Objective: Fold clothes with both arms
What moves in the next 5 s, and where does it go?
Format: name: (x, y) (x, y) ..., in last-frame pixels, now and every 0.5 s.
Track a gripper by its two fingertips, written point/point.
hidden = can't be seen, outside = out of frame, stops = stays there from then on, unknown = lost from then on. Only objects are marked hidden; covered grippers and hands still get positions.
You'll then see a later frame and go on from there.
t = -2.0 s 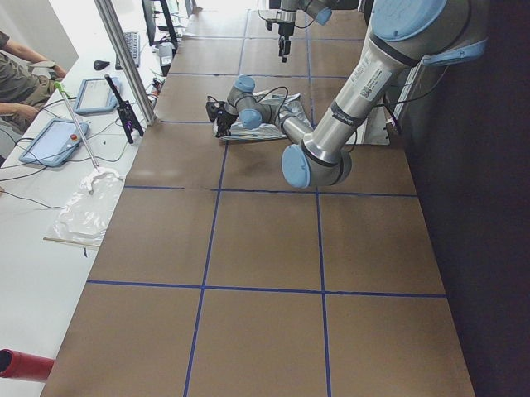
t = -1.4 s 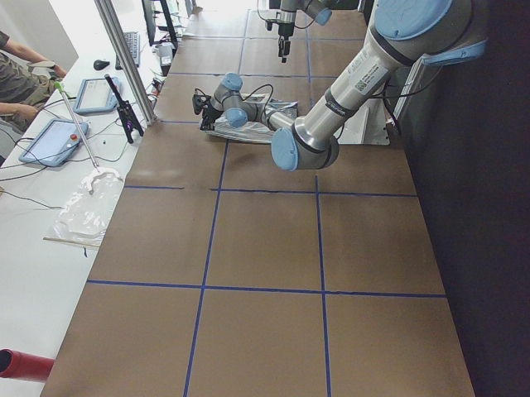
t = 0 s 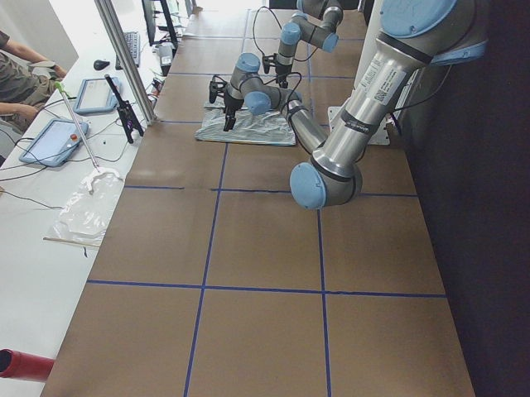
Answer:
robot's right gripper: (281, 97)/(278, 85) (287, 110)/(283, 96) (288, 110)/(285, 96) (289, 109)/(286, 95) (290, 107)/(287, 93) (286, 100)/(283, 86) (282, 92)/(279, 78) (270, 104)/(267, 91) (272, 110)/(268, 96) stops

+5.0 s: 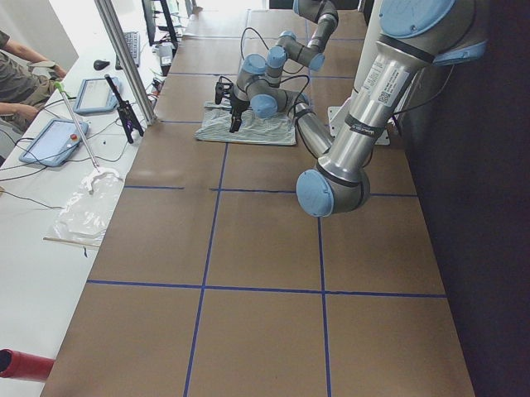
robot's left gripper: (232, 132)/(233, 115) (232, 131)/(233, 115) (232, 131)/(233, 114) (232, 131)/(233, 114) (232, 129)/(233, 112) (234, 121)/(235, 103) stops
robot's right gripper: (272, 108)/(269, 94) (270, 105)/(266, 92) (268, 99)/(265, 86) (264, 91)/(260, 77) (251, 94)/(247, 80) (245, 102)/(241, 88) (244, 103)/(240, 89) (240, 98)/(236, 85) (228, 79)/(223, 66) (226, 88)/(221, 75) (231, 103)/(226, 90)

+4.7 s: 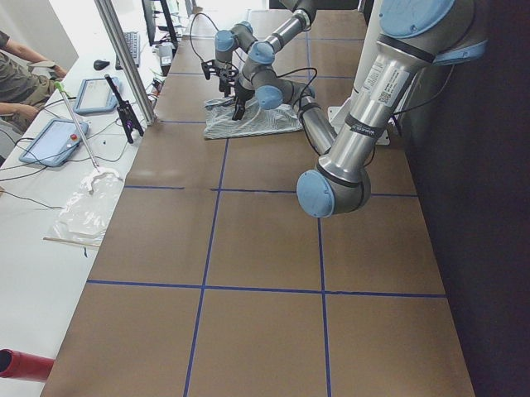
robot's right gripper: (227, 97)/(223, 84) (232, 104)/(227, 92) (233, 105)/(227, 92) (230, 102)/(225, 89) (227, 95)/(221, 82) (221, 83)/(215, 70) (218, 89)/(212, 76) (219, 99)/(213, 87) (216, 102)/(211, 89) (209, 89)/(204, 76) (209, 82)/(204, 70)

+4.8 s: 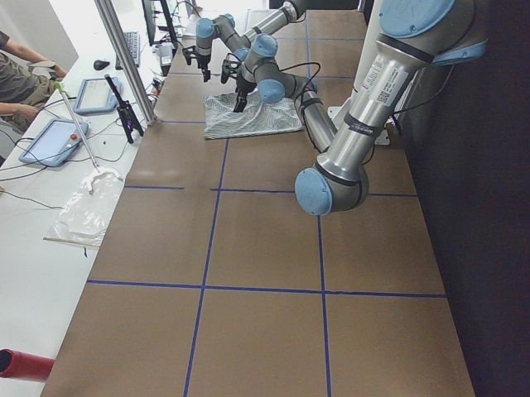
robot's left gripper: (236, 112)/(238, 94) (265, 115)/(261, 97) (293, 122)/(284, 108) (296, 130)/(286, 118) (300, 132)/(290, 120) (304, 132)/(294, 120) (304, 133)/(295, 122) (302, 132)/(296, 124) (299, 128)/(299, 127) (300, 133)/(300, 132) (302, 134)/(302, 134)
robot's right gripper: (207, 83)/(202, 71) (222, 74)/(217, 65) (240, 64)/(239, 56) (245, 62)/(244, 55) (245, 62)/(244, 55) (245, 62)/(244, 55) (245, 62)/(244, 55) (245, 62)/(244, 55) (245, 62)/(244, 55) (249, 67)/(251, 60) (266, 84)/(273, 76)

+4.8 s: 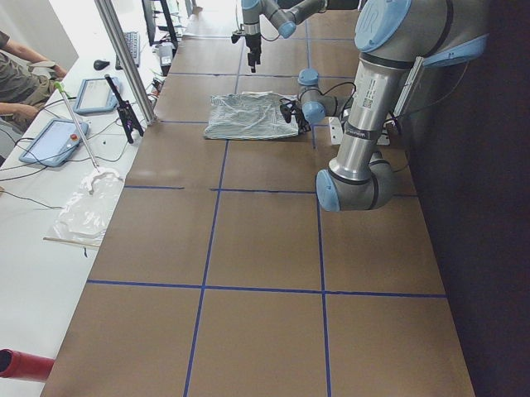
striped shirt: (252, 117) (252, 117) (252, 117) (253, 117) (253, 117) (253, 117) (253, 117) (253, 117) (254, 117) (254, 117) (263, 117)
robot's left gripper: (301, 134)/(301, 134) (303, 134)/(303, 133) (303, 133)/(303, 133) (303, 132)/(303, 131) (303, 130)/(303, 130) (303, 130)/(302, 129) (303, 129)/(302, 128) (303, 128)/(303, 128) (303, 128)/(303, 128) (303, 127)/(303, 127) (314, 121)/(314, 120)
robot's right gripper: (260, 79)/(266, 71) (279, 98)/(289, 91) (284, 108)/(296, 101) (285, 108)/(297, 101) (288, 110)/(299, 102) (289, 110)/(299, 103) (290, 110)/(298, 105) (291, 109)/(296, 106) (293, 107)/(294, 106) (294, 106)/(294, 105) (301, 101)/(302, 100)

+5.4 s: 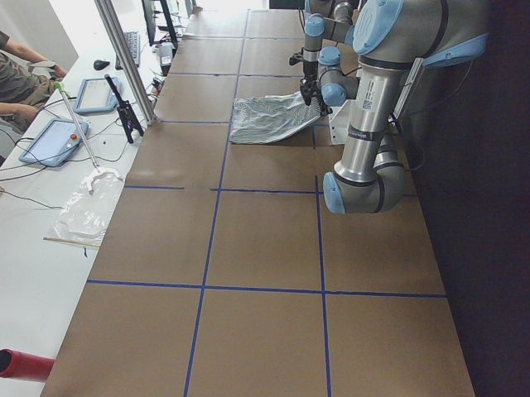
striped shirt: (272, 117) (267, 119) (263, 121) (258, 122) (257, 121) stops
robot's left gripper: (323, 116)/(322, 116) (302, 116)/(302, 115) (275, 120)/(275, 119) (265, 123)/(265, 123) (255, 128)/(255, 126) (209, 141)/(205, 127) (208, 141)/(204, 124) (210, 149)/(207, 132) (210, 153)/(207, 136) (210, 153)/(208, 136) (205, 151)/(203, 134)
robot's right gripper: (309, 99)/(310, 99) (292, 94)/(293, 94) (271, 95)/(272, 95) (256, 103)/(256, 102) (246, 104)/(247, 103) (213, 103)/(223, 98) (212, 101)/(223, 93) (235, 107)/(244, 96) (243, 113)/(248, 99) (229, 99)/(232, 85) (216, 80)/(217, 67)

